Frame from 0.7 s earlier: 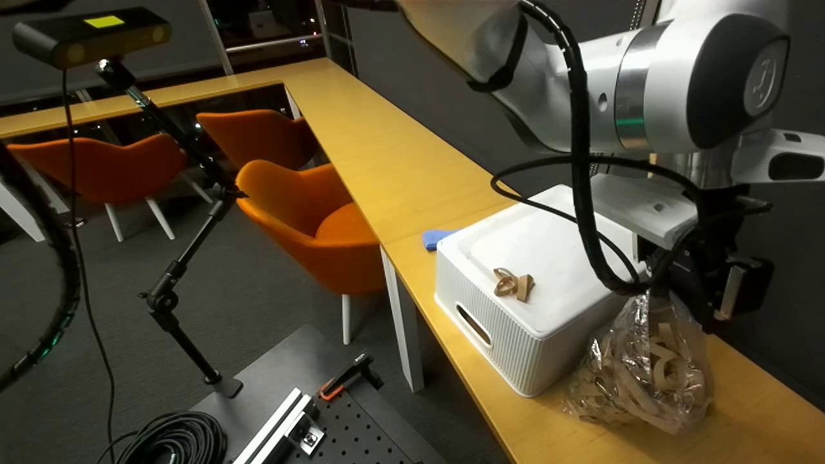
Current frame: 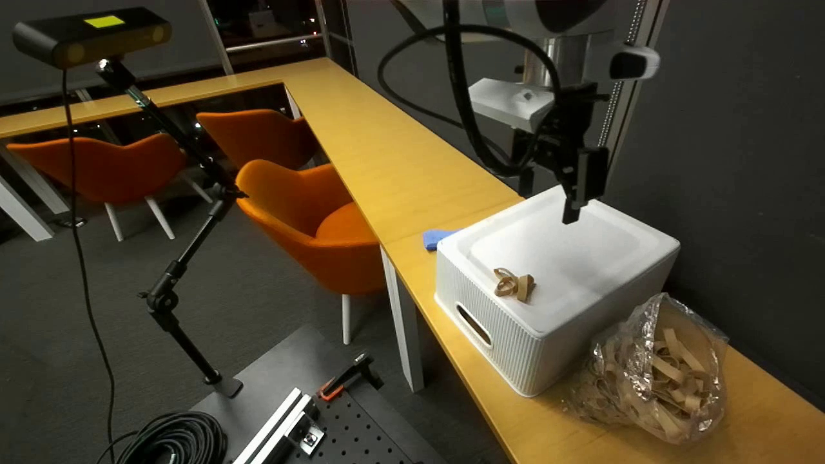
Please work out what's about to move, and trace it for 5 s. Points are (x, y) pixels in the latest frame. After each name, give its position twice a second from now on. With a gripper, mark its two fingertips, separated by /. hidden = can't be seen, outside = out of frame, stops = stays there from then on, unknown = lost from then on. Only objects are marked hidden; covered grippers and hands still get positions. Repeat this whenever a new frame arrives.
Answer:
brown rubber bands: (513, 285) (513, 285) (513, 285) (513, 285) (512, 286) (509, 287) (524, 277) (578, 261) (669, 292) (692, 342) (682, 372)
gripper: (571, 221)/(528, 196) (517, 243)/(481, 218) (514, 273)/(480, 248) (524, 290)/(489, 262) (527, 301)/(495, 273) (519, 293)/(506, 281) (517, 278)/(516, 277) (585, 255)/(582, 253) (684, 292)/(681, 289) (704, 346)/(701, 343) (689, 375)/(687, 372)

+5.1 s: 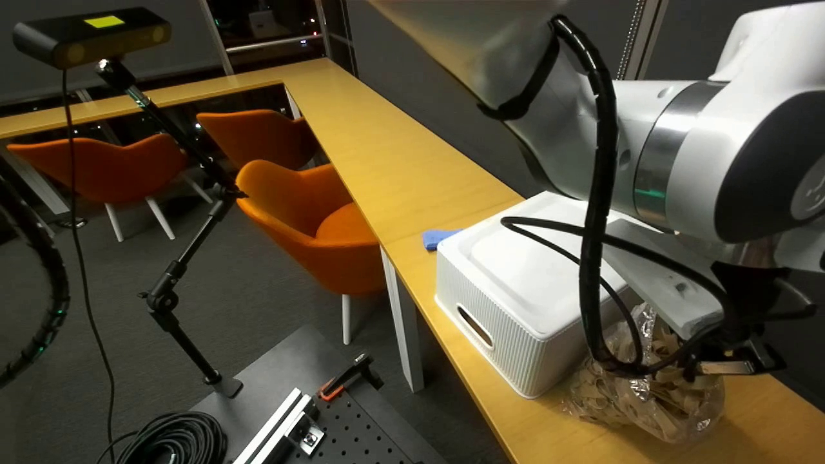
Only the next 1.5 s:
gripper: (691, 377)/(688, 374) (687, 361)/(683, 358) (707, 357)/(676, 328) (727, 320)/(666, 267)

